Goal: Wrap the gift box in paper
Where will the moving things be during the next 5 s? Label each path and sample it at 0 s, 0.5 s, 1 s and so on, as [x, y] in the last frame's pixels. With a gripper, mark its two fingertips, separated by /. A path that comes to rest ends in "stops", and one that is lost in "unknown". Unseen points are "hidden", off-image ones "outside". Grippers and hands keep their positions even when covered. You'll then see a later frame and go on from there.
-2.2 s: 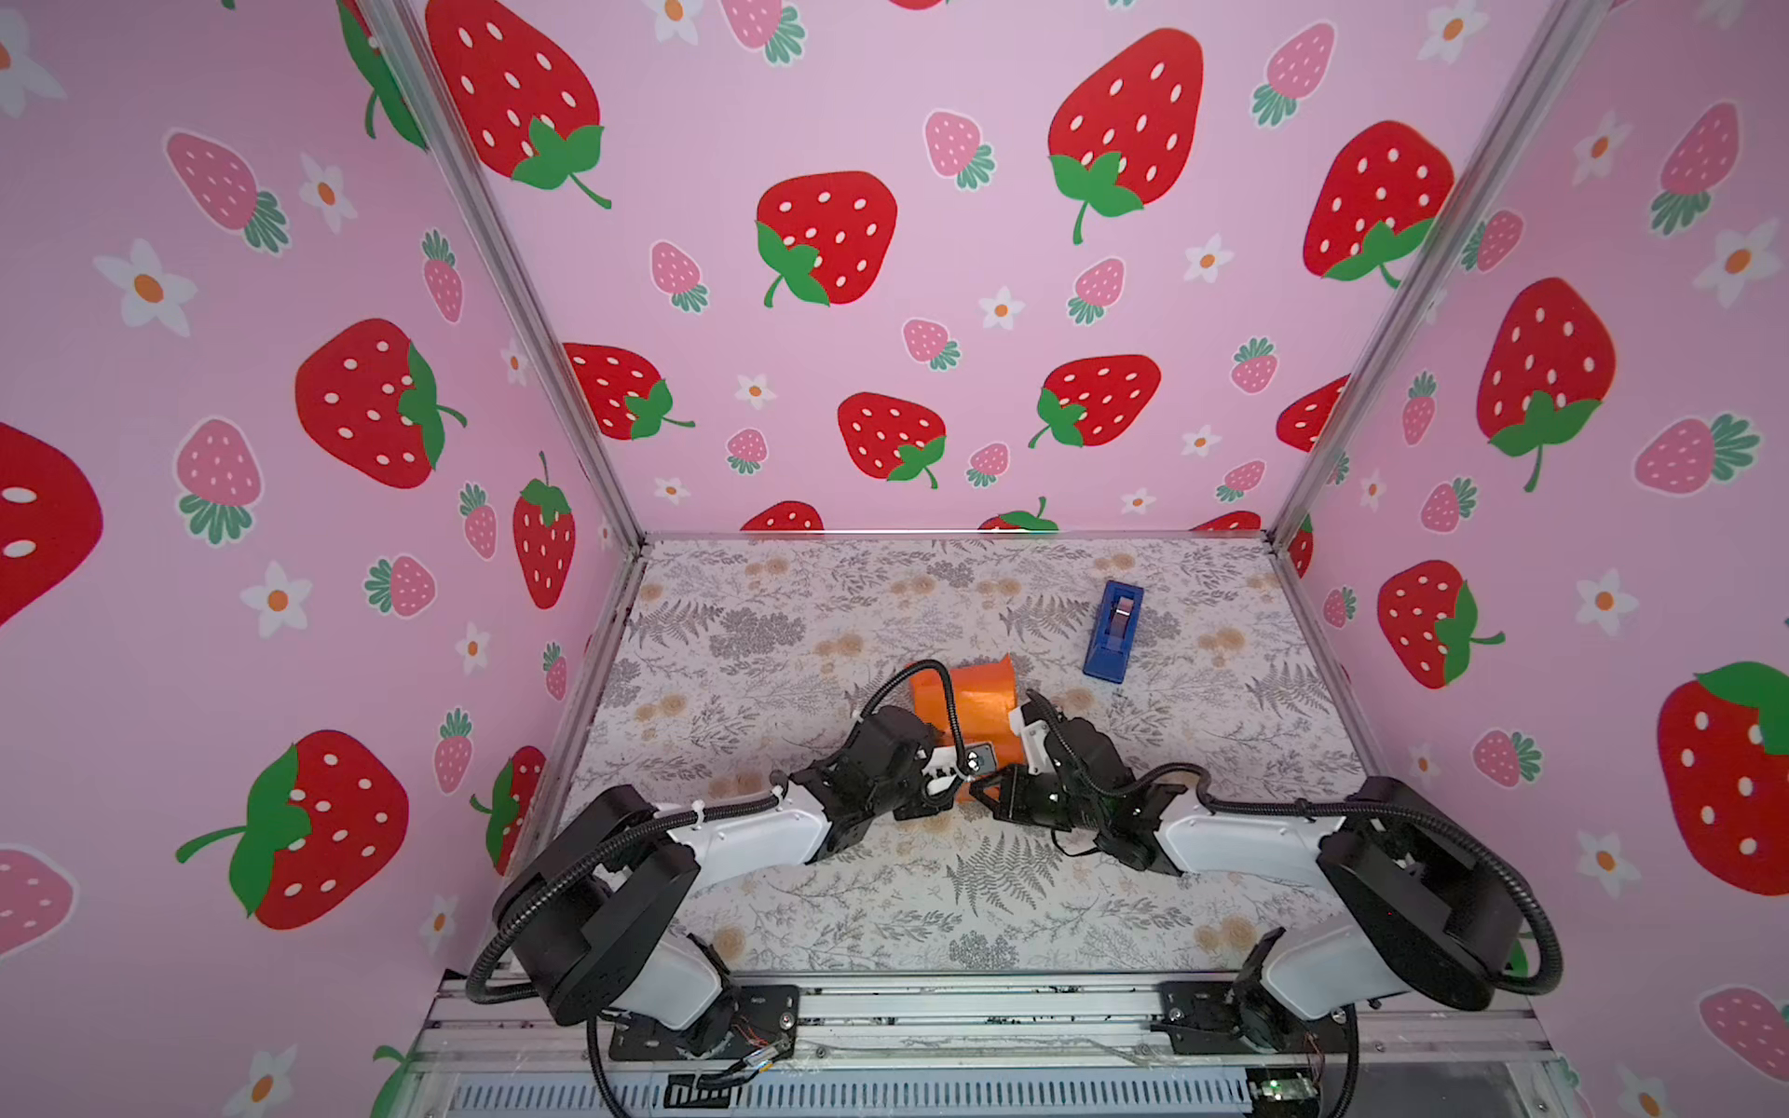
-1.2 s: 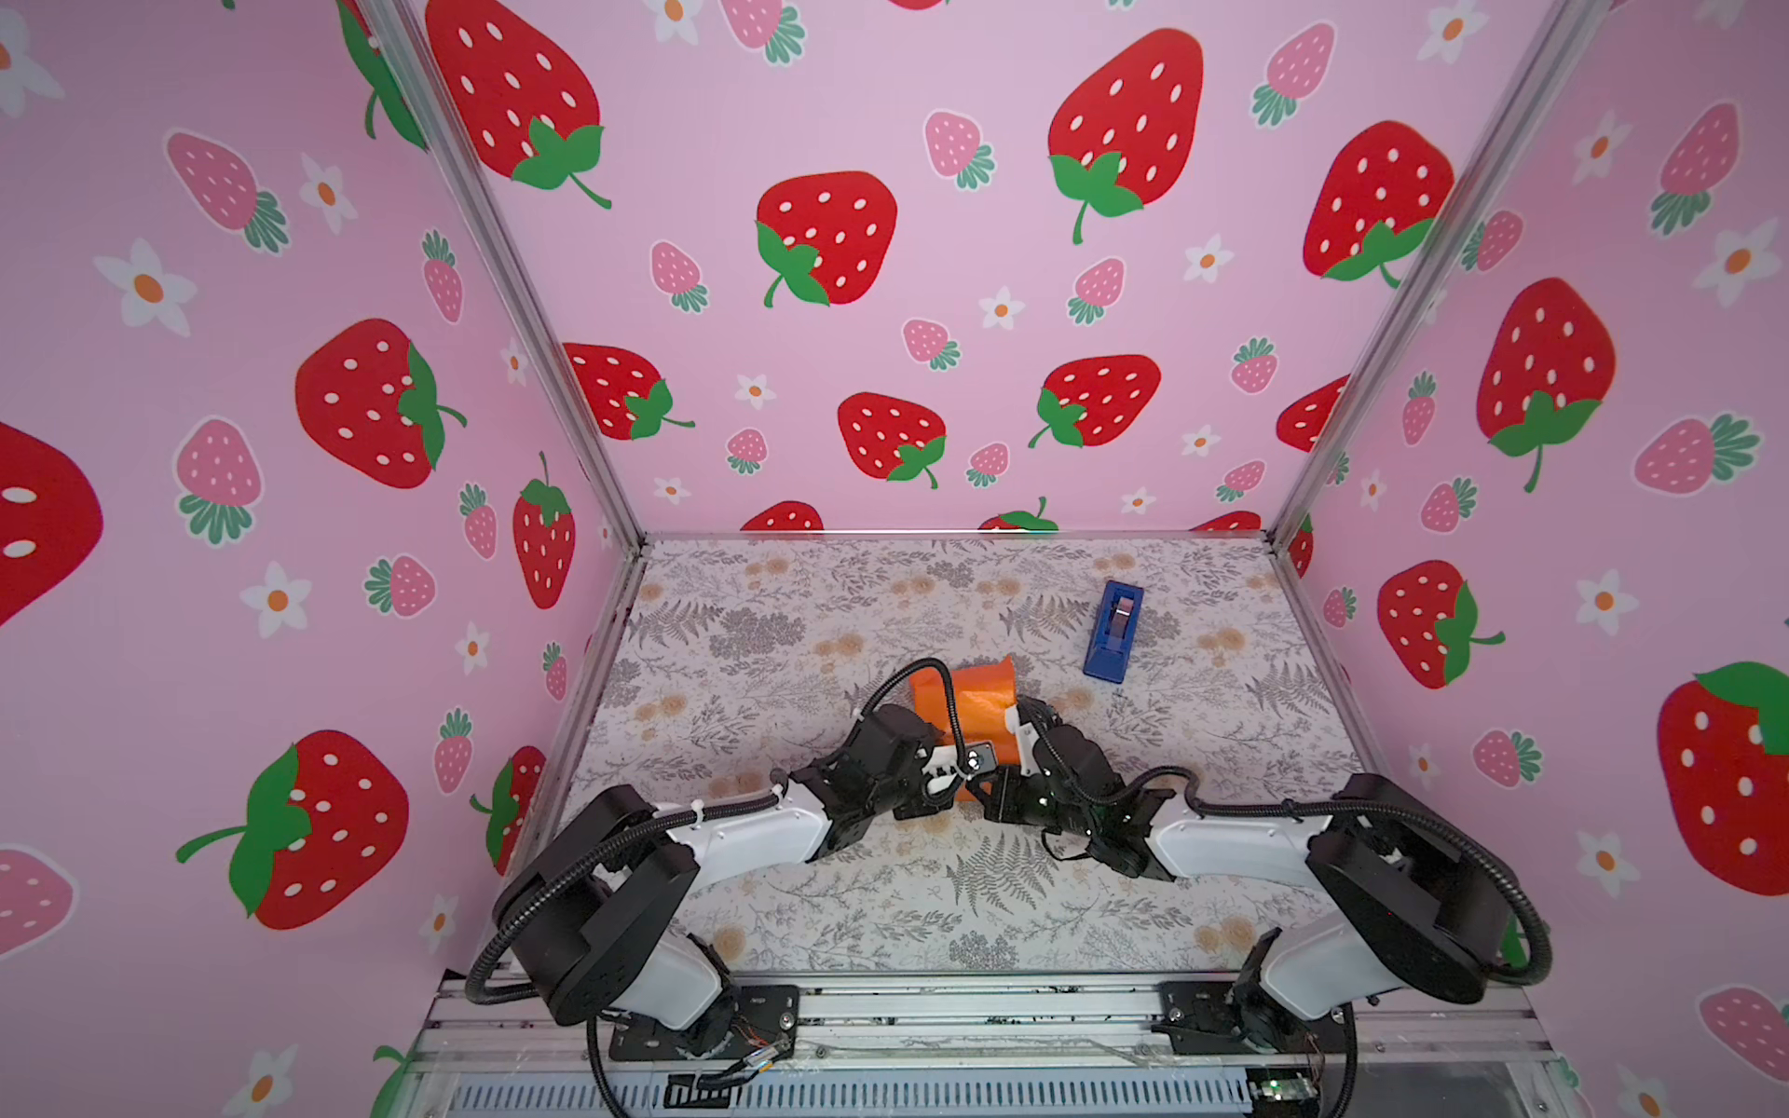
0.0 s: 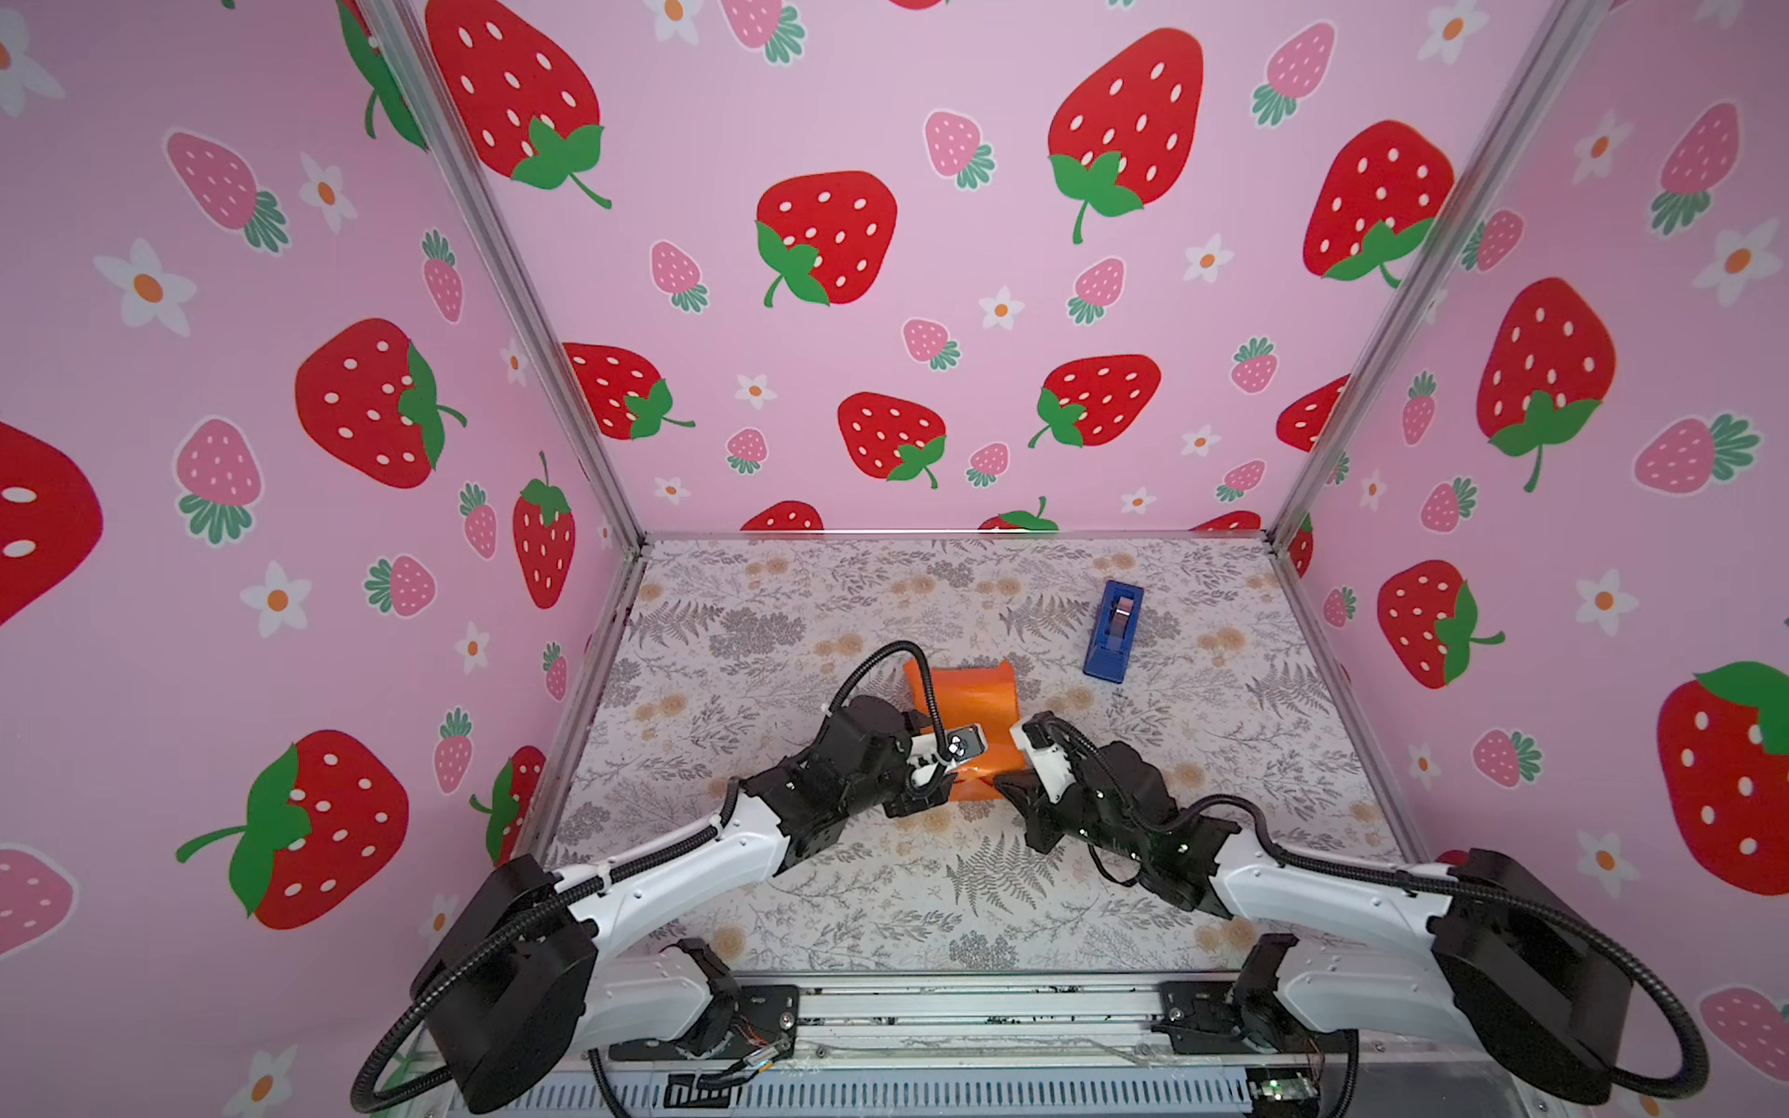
robot's left gripper: [934, 722]/[951, 769] [971, 692]/[980, 704] [978, 758]/[978, 758] stops

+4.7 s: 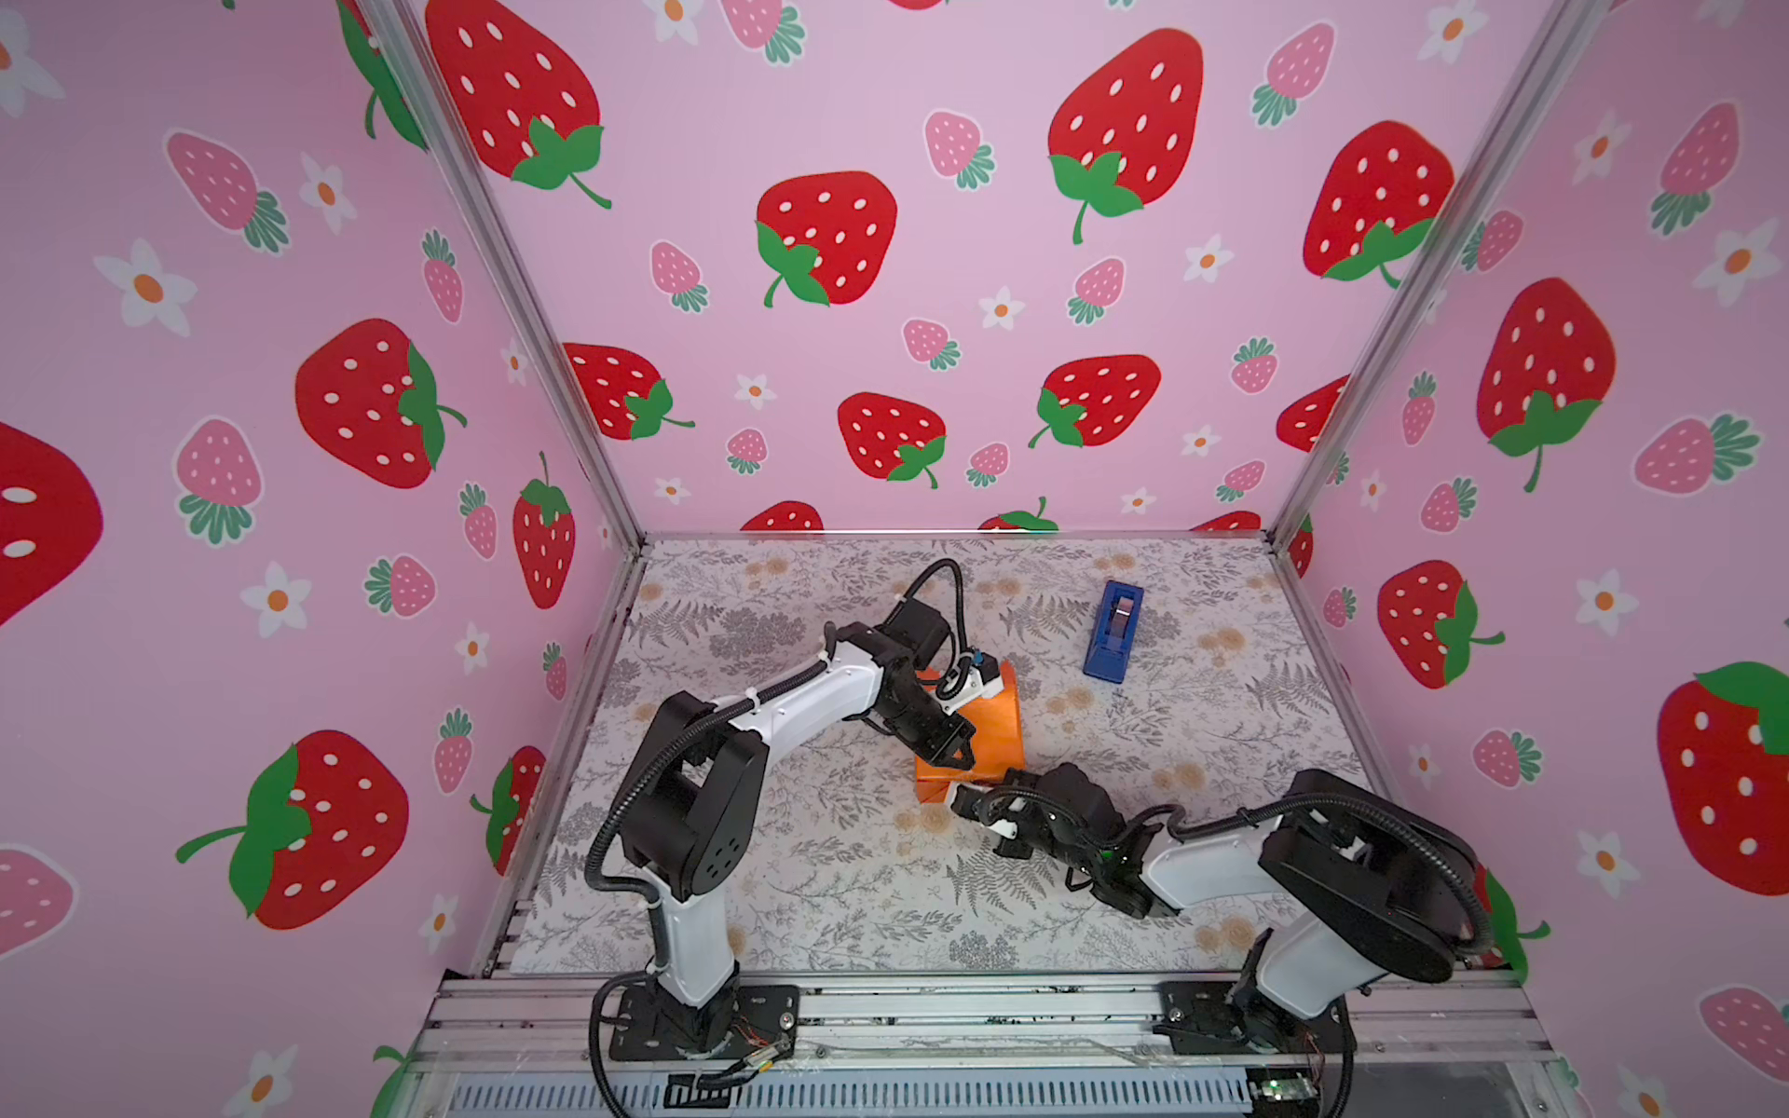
orange paper-wrapped gift box: [967, 732] [967, 732] [967, 732] [967, 732] [948, 749] [959, 791] [983, 821] stops
robot's left gripper: [972, 764]/[972, 764] [971, 763]/[971, 763] [962, 726]/[972, 733] [880, 701]/[910, 705] [905, 706]/[931, 705] [949, 719]/[969, 720] [974, 734]/[993, 739] [914, 786]/[939, 792] [908, 795]/[934, 798] stops
robot's right gripper: [966, 790]/[966, 790] [961, 796]/[961, 796] [972, 762]/[972, 762] [1002, 702]/[1019, 695] [966, 778]/[983, 779] [1041, 719]/[1062, 726] [1053, 782]/[1073, 797] [1039, 810]/[1051, 829] [1029, 808]/[1032, 820] [1034, 801]/[1035, 809] [1033, 788]/[1033, 789]

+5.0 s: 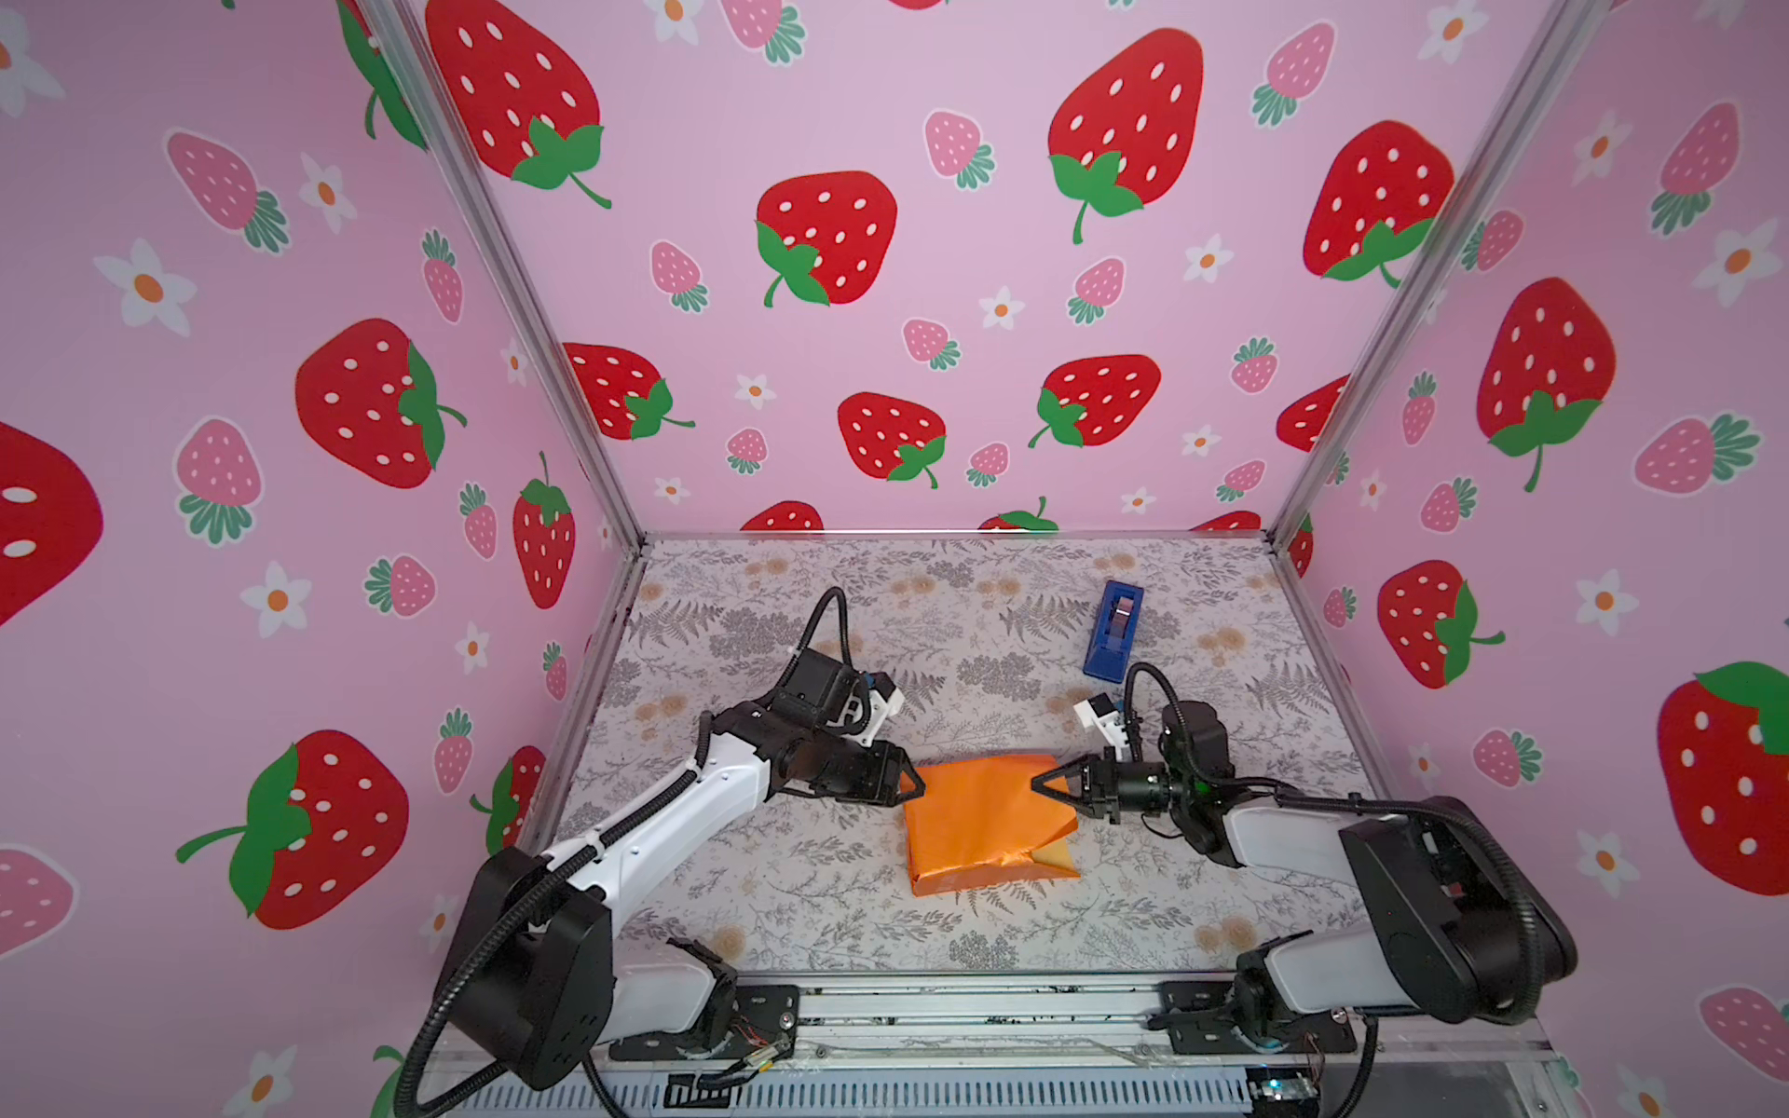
orange paper-wrapped gift box: [989, 819] [1045, 766] [1043, 749] [1051, 802] [1006, 799] [1006, 795] [1006, 794] [1009, 785] [996, 762] stops
robot's left gripper: [896, 786]/[921, 788] [881, 759]/[907, 761] [942, 761]/[957, 762] [982, 804]/[987, 804] [955, 819]/[959, 819] [915, 762]/[921, 762] [967, 728]/[970, 727] [960, 741]/[962, 741] [932, 766]/[934, 765] [900, 774]/[915, 773] [883, 755]/[912, 761]
robot's right gripper: [1033, 786]/[1033, 786] [1035, 721]/[1035, 721] [1050, 715]/[1050, 715] [999, 751]/[999, 751] [951, 758]/[965, 757] [1037, 725]/[1063, 725] [1066, 884]/[1075, 887] [1039, 853]/[1044, 857] [1037, 800]/[1042, 803] [1044, 774]/[1058, 776] [1039, 839]/[1073, 808]

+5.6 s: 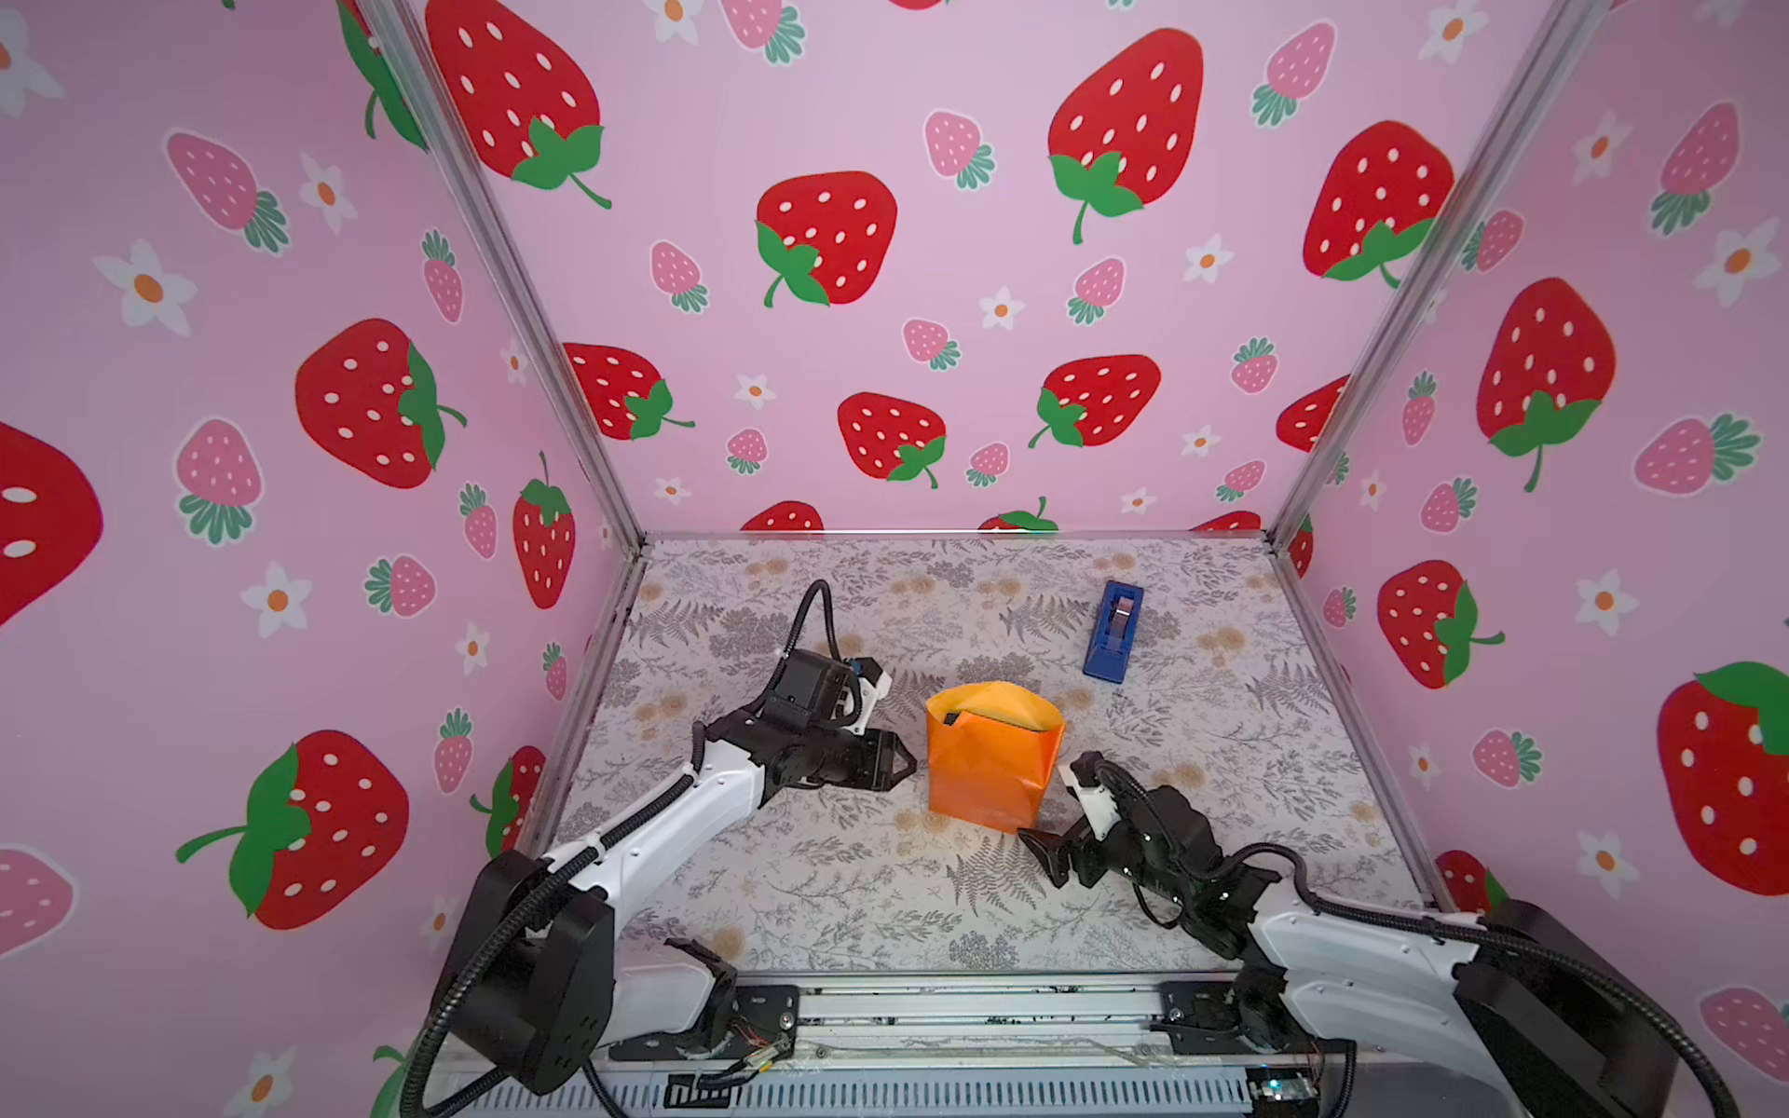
robot's left gripper: [887, 761]/[914, 765] [886, 763]/[913, 766] [895, 759]/[922, 764] [906, 760]/[934, 768] [909, 757]/[938, 765] [914, 740]/[944, 749] [938, 721]/[965, 732] [947, 716]/[954, 718] stops
robot's right gripper: [1019, 830]/[1065, 792] [1017, 793]/[1066, 758] [1015, 780]/[1064, 747] [1015, 775]/[1064, 746] [1016, 763]/[1066, 736] [1015, 764]/[1062, 742] [1014, 765]/[1063, 744] [1016, 755]/[1068, 732] [1015, 802]/[1062, 769] [1021, 779]/[1068, 756] [1012, 765]/[1054, 753]

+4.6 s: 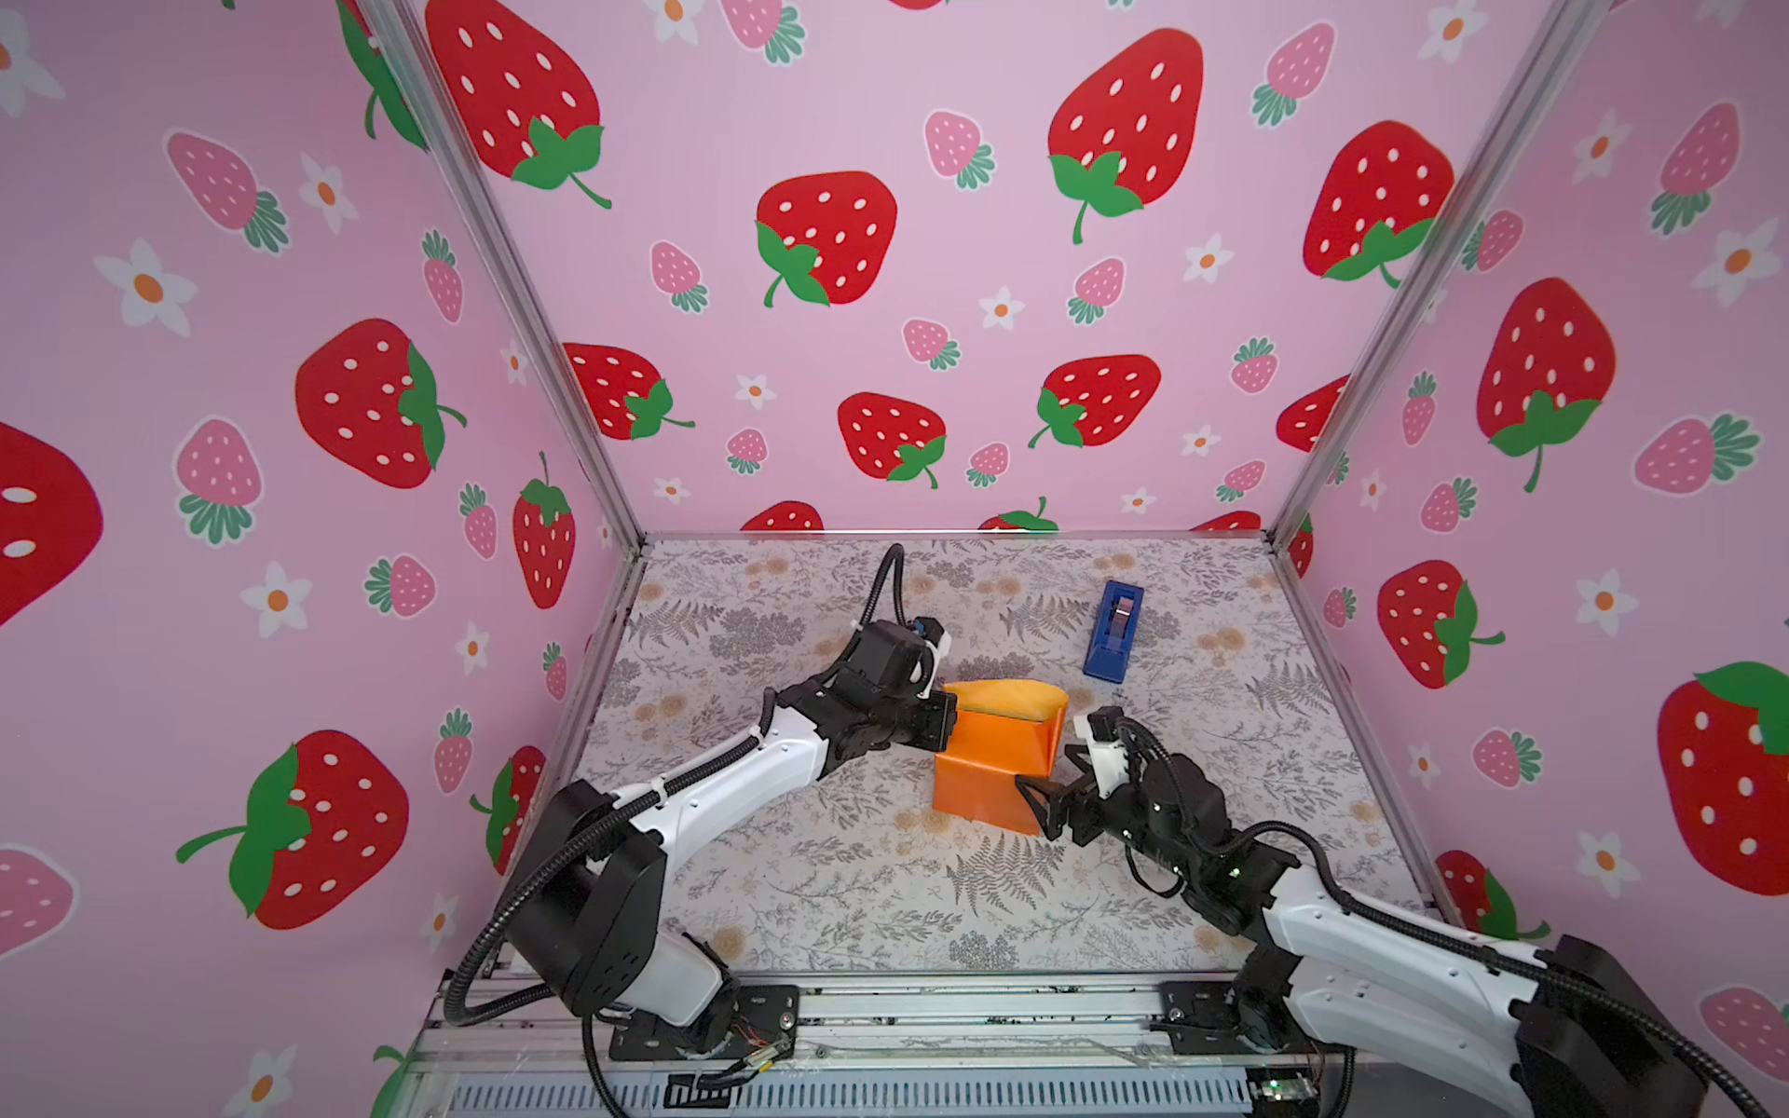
robot's left gripper: [954, 716]/[956, 717] [956, 714]/[956, 714] [956, 714]/[956, 714] [952, 717]/[957, 717] [950, 726]/[978, 731] [949, 732]/[977, 737] [950, 729]/[977, 733] [950, 727]/[979, 731] [938, 729]/[971, 735] [895, 713]/[928, 716] [901, 741]/[929, 742]
robot's right gripper: [1018, 777]/[1063, 753] [1012, 761]/[1054, 751] [1015, 751]/[1056, 746] [1014, 737]/[1048, 737] [1013, 735]/[1043, 735] [1017, 733]/[1048, 734] [1033, 721]/[1055, 722] stops

